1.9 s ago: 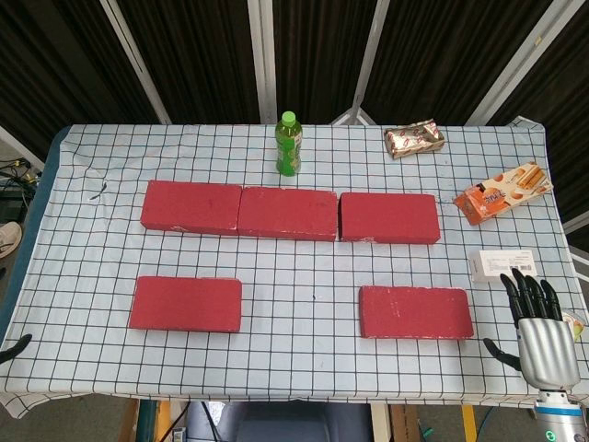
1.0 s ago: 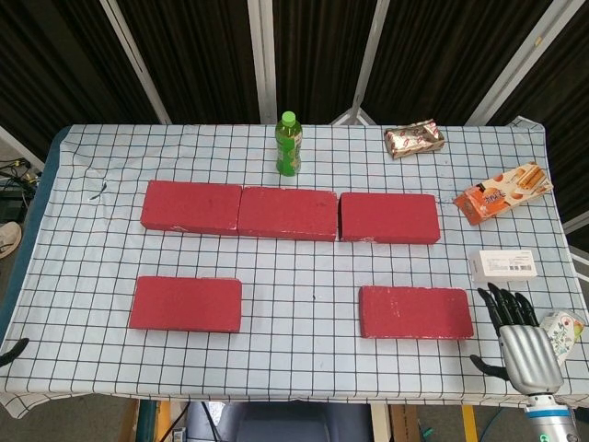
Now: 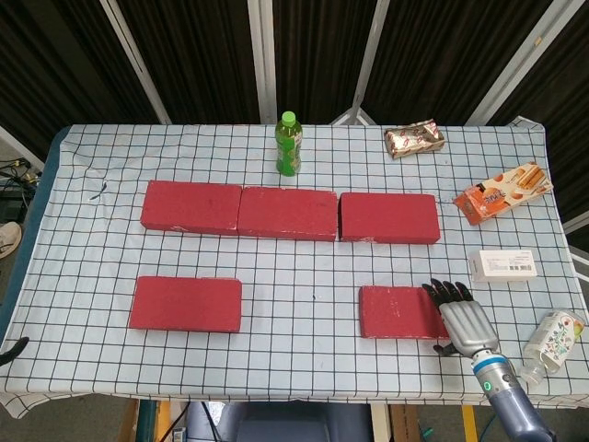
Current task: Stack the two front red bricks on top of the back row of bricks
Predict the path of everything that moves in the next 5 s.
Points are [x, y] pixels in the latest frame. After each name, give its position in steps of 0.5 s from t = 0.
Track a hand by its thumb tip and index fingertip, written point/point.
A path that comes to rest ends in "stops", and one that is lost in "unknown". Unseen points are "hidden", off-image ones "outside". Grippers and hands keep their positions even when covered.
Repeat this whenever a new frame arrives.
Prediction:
scuffed red brick: [416, 312] [416, 312] [416, 312] [415, 314] [413, 299] [394, 251] [351, 204] [336, 210] [331, 208] stops
left robot hand: [28, 339]/[0, 273] [30, 339]/[4, 272] [30, 338]/[4, 272] [31, 339]/[4, 272] [29, 337]/[2, 269] [23, 329]/[0, 262] [30, 325]/[0, 258] [30, 323]/[0, 257] [27, 323]/[0, 256] stops
right robot hand: [434, 347]/[422, 285] [421, 343]/[408, 283] [412, 342]/[397, 283] [408, 342]/[393, 285] [405, 326]/[389, 269] [384, 279]/[370, 220] [341, 229]/[329, 172] [328, 232]/[316, 180] [323, 230]/[310, 178] stops

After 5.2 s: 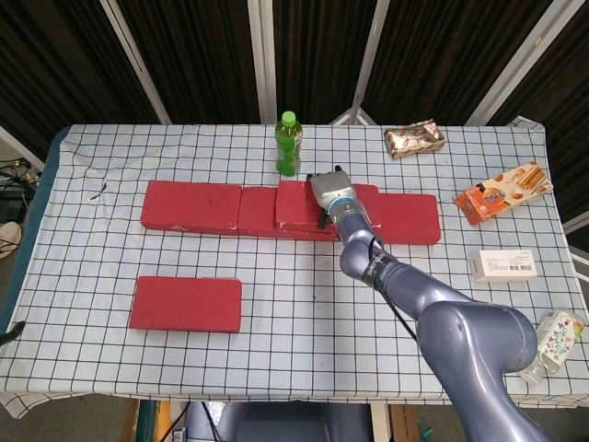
left robot hand: [24, 323]/[0, 256] [25, 323]/[0, 256] [23, 323]/[0, 256] [26, 320]/[3, 254] [45, 317]/[22, 252] [71, 317]/[47, 253] [97, 321]/[87, 256] [134, 328]/[145, 264] [166, 329]/[187, 270] [176, 331]/[201, 274] [176, 330]/[201, 273]
right robot hand: [321, 227]/[308, 176] [323, 229]/[310, 176] [324, 230]/[309, 177] [339, 226]/[325, 166] [420, 238]/[419, 169] [475, 312]/[488, 243] [485, 341]/[502, 275] [489, 345]/[508, 277] [486, 346]/[503, 278] [487, 346]/[506, 279] [490, 345]/[509, 278]

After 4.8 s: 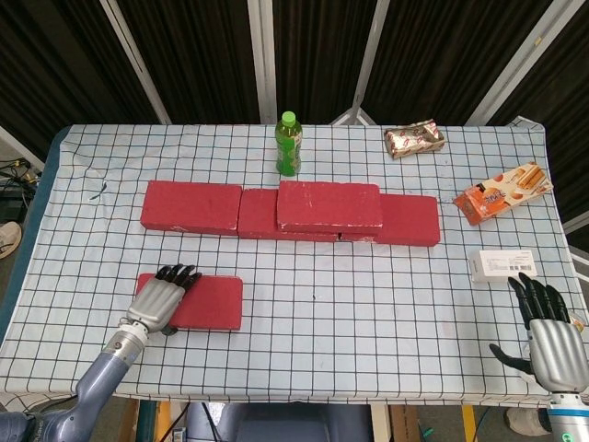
red brick: [188, 302] [187, 301] [186, 291] [182, 249] [181, 198] [206, 188] [227, 197] [226, 199] [228, 200] stops
left robot hand: [176, 331]/[202, 274] [175, 329]/[199, 272] [174, 320]/[197, 262] [169, 278]/[194, 218] [171, 226]/[192, 166] [193, 213]/[215, 158] [213, 219]/[237, 168] [211, 220]/[237, 171] [214, 223]/[238, 173] stops
right robot hand: [490, 345]/[509, 278] [490, 345]/[510, 278] [491, 344]/[511, 277] [491, 344]/[509, 277] [492, 341]/[511, 275] [499, 338]/[522, 274] stops

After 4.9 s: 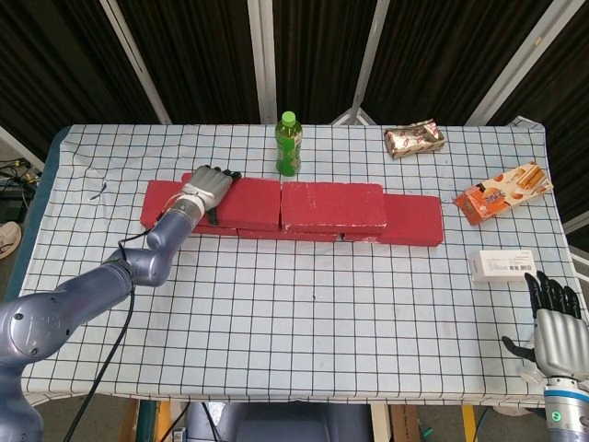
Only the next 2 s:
left robot hand: [216, 224]/[240, 175] [217, 224]/[241, 174] [216, 224]/[240, 173] [214, 222]/[239, 171] [190, 237]/[214, 178]

